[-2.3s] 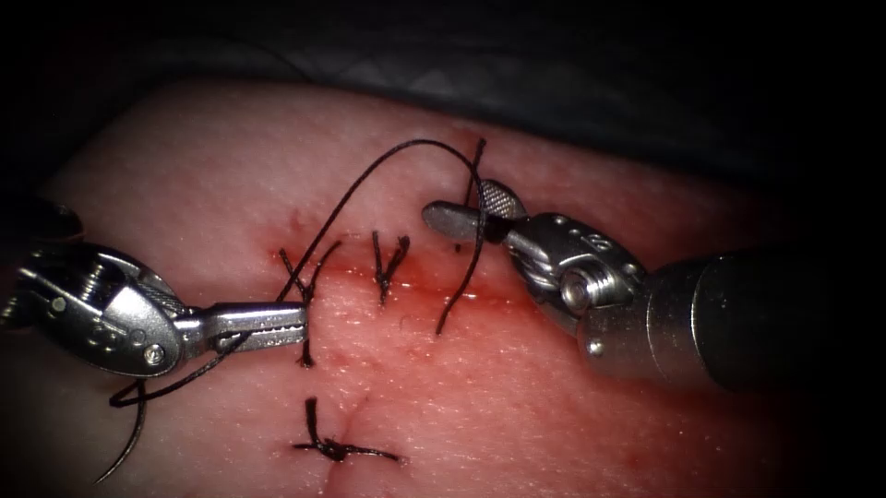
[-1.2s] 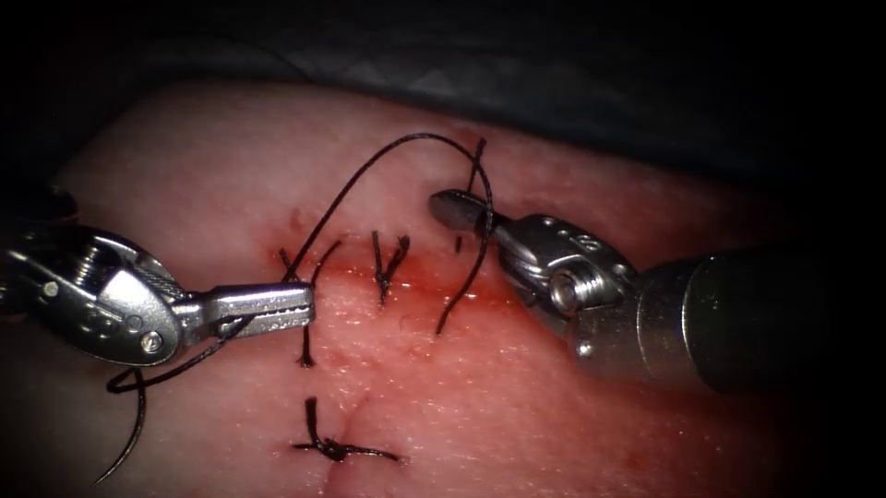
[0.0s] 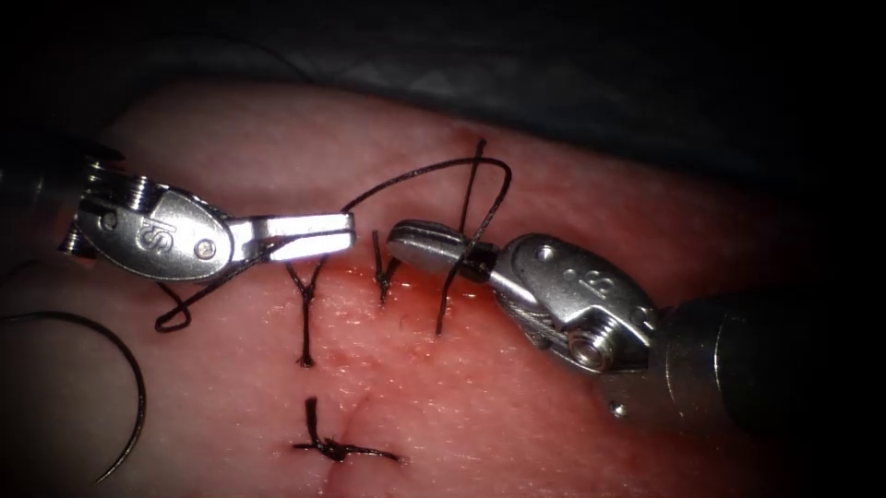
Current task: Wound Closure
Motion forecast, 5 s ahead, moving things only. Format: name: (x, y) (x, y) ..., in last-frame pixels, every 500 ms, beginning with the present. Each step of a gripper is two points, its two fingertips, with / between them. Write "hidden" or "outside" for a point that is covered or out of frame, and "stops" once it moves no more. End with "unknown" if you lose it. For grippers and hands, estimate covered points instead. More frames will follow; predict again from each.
black suture thread: (305, 252) (317, 283) (330, 315) (324, 325) (280, 292) (281, 228) (295, 214) (298, 234) (298, 258) (298, 278) (298, 282)
left gripper: (353, 221)/(352, 241) (399, 274)/(397, 292) (445, 326)/(442, 344) (445, 344)/(442, 365) (452, 267)/(449, 289) (468, 150)/(467, 170) (464, 140)/(463, 159) (459, 183)/(457, 201) (454, 233)/(452, 250) (450, 280)/(448, 297) (460, 293)/(459, 311)
right gripper: (389, 242)/(396, 227) (381, 221)/(388, 204) (373, 199)/(380, 182) (353, 236)/(387, 164) (352, 293)/(378, 217) (350, 325)/(369, 245) (364, 333)/(376, 247) (385, 300)/(396, 225) (406, 259)/(418, 199) (421, 229)/(439, 182) (421, 236)/(460, 194)

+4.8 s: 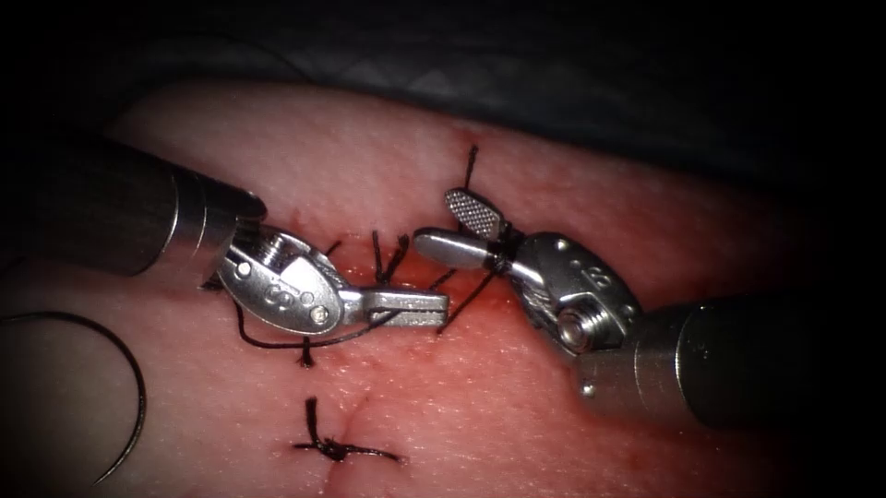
black suture thread: (298, 284) (298, 279) (298, 266) (293, 256) (293, 254) (293, 252) (295, 234) (284, 192) (288, 158) (312, 154) (333, 151)
curved suture needle: (122, 394) (122, 394) (122, 394) (122, 394) (122, 394) (122, 394) (122, 394) (123, 393) (131, 387) (140, 386) (150, 384)
left gripper: (448, 302)/(447, 320) (478, 281)/(476, 297) (486, 239)/(485, 256) (503, 214)/(503, 231) (485, 199)/(485, 216) (467, 184)/(467, 201) (473, 142)/(473, 159) (491, 75)/(491, 91) outside outside outside
right gripper: (415, 238)/(448, 194) (429, 234)/(478, 195) (436, 202)/(489, 169) (425, 184)/(475, 152) (430, 198)/(464, 176) (435, 212)/(453, 201) (435, 239)/(447, 229) (434, 268)/(447, 260) (423, 332)/(436, 324) (408, 354)/(421, 343) (392, 359)/(407, 349)

